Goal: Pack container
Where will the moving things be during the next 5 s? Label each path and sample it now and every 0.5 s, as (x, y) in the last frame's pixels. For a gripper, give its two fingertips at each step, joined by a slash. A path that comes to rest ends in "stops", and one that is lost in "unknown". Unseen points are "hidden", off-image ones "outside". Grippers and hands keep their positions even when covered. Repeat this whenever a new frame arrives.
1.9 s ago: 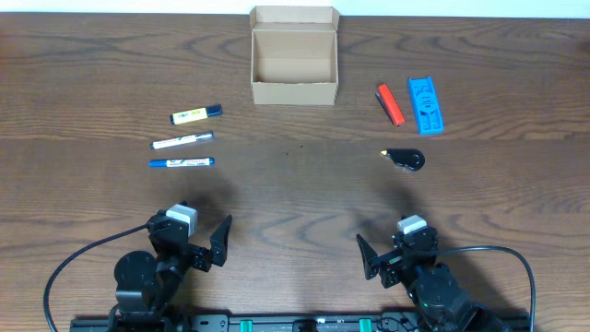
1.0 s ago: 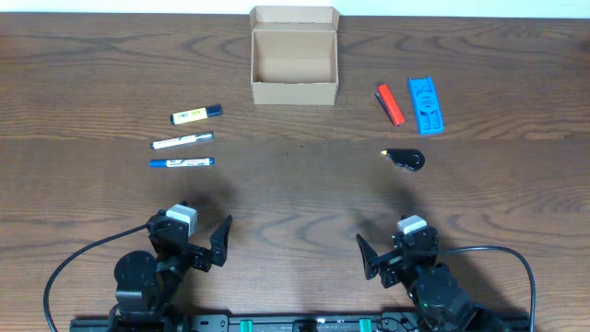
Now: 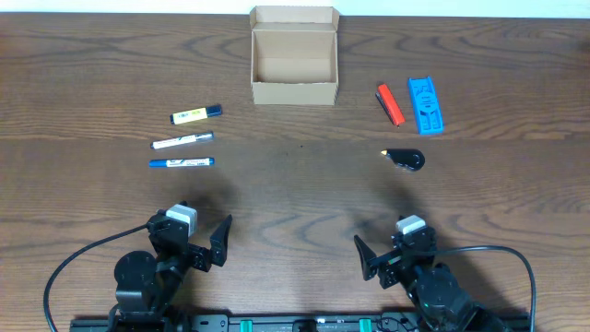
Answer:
open cardboard box: (294, 56) (294, 56) (294, 56) (294, 56) (294, 56) (292, 79) (289, 102) (293, 124) (295, 131) (296, 137) (297, 137)
robot's right gripper: (357, 239)/(399, 220) (347, 230)/(381, 216) (338, 178)/(382, 171) (319, 86)/(366, 83) (312, 61)/(352, 61) (334, 79)/(334, 79) (345, 102)/(345, 102) (339, 137)/(339, 137) (341, 142)/(341, 142) (330, 149)/(351, 147) (341, 155)/(343, 155)

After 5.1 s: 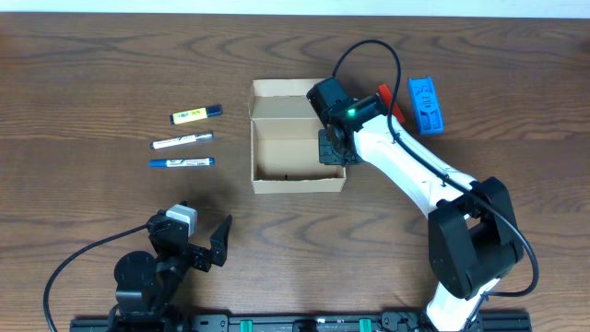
blue whiteboard eraser: (425, 105) (425, 105) (425, 105) (425, 105) (425, 105) (425, 105) (425, 105) (424, 109) (432, 90) (394, 96) (322, 131)
robot's right gripper: (340, 155)/(345, 155) (336, 131)/(371, 130) (436, 102)/(480, 107) (439, 81)/(477, 85) (418, 95)/(451, 96) (411, 106)/(442, 107) (409, 108)/(439, 109) (414, 110)/(433, 111) (431, 89)/(452, 90) (361, 101)/(384, 100) (311, 135)/(333, 136)

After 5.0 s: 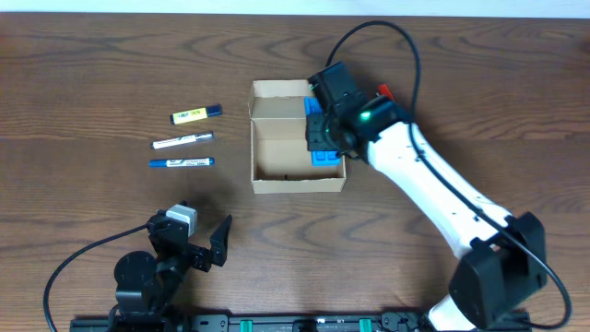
blue whiteboard eraser: (322, 131) (317, 145) (303, 147) (291, 159) (289, 166) (289, 172) stops
red stapler: (390, 105) (390, 105) (390, 105) (390, 105) (390, 105) (390, 105) (390, 105) (390, 105) (390, 105) (390, 105) (366, 98)
robot's right gripper: (311, 135)/(333, 136) (315, 145)/(337, 147) (298, 145)/(316, 134) (294, 167)/(300, 147) (296, 175)/(298, 153) (293, 176)/(296, 148) (351, 98)/(374, 68) (385, 92)/(410, 75) (379, 115)/(401, 104) (386, 115)/(396, 111) (385, 114)/(391, 112)

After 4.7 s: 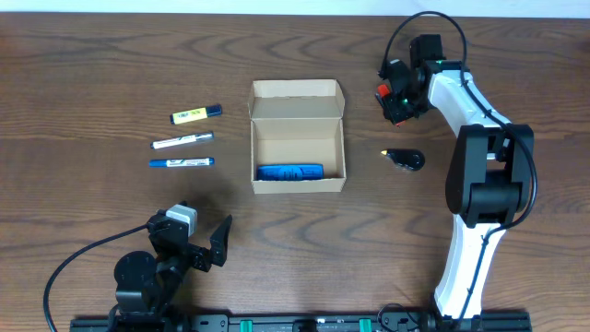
red stapler: (390, 105) (350, 94) (309, 99) (293, 130) (294, 139) (297, 146) stops
robot's right gripper: (388, 114)/(394, 112) (376, 86)/(382, 84) (310, 106)/(314, 100) (298, 142)/(299, 135) (291, 142)/(292, 128) (296, 140)/(299, 125) (386, 113)/(399, 98) (400, 144)/(424, 126) (397, 175)/(418, 150) (400, 171)/(418, 147) (396, 171)/(408, 155)

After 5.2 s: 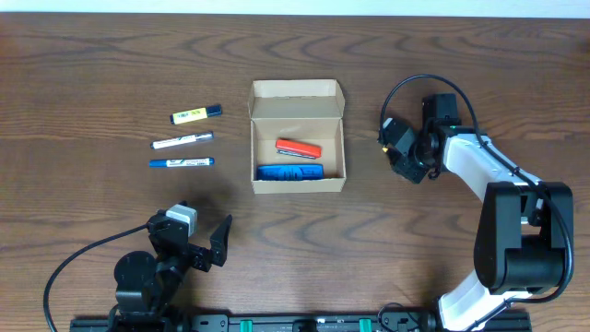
black correction tape dispenser: (403, 160) (397, 135) hidden hidden hidden (280, 156) stops
robot's left gripper: (186, 204)/(229, 218) (186, 204)/(229, 218) (186, 204)/(229, 218) (186, 204)/(228, 218) (186, 204)/(229, 218) (186, 204)/(229, 218) (186, 204)/(228, 218) (186, 204)/(228, 218) (186, 204)/(229, 218) (186, 204)/(229, 218) (176, 201)/(218, 206)
robot's right gripper: (396, 169)/(407, 156) (385, 143)/(397, 135) (310, 102)/(320, 87) (286, 160)/(288, 145) (281, 164)/(282, 145) (275, 165)/(282, 134) (332, 166)/(366, 122) (377, 195)/(421, 156) (379, 200)/(422, 162) stops

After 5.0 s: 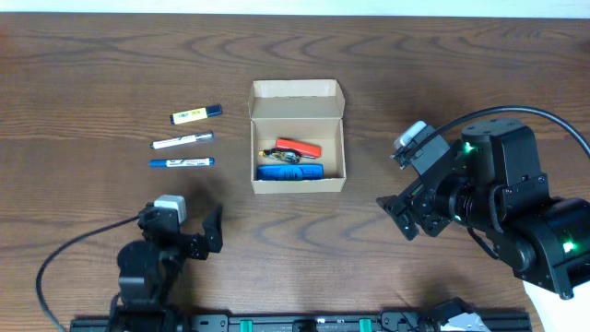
yellow highlighter with dark cap: (195, 114) (195, 114) (195, 114) (195, 114) (195, 114) (195, 114) (195, 117) (193, 118) (197, 91) (266, 107) (319, 136)
robot's left gripper: (176, 201)/(218, 206) (163, 154)/(208, 151) (182, 130)/(222, 123) (174, 117)/(209, 92) (187, 122)/(212, 92) (185, 133)/(207, 101) (189, 127)/(200, 111) (189, 125)/(194, 118) (194, 94)/(199, 90) (259, 107)/(266, 106) (312, 136)/(319, 136)

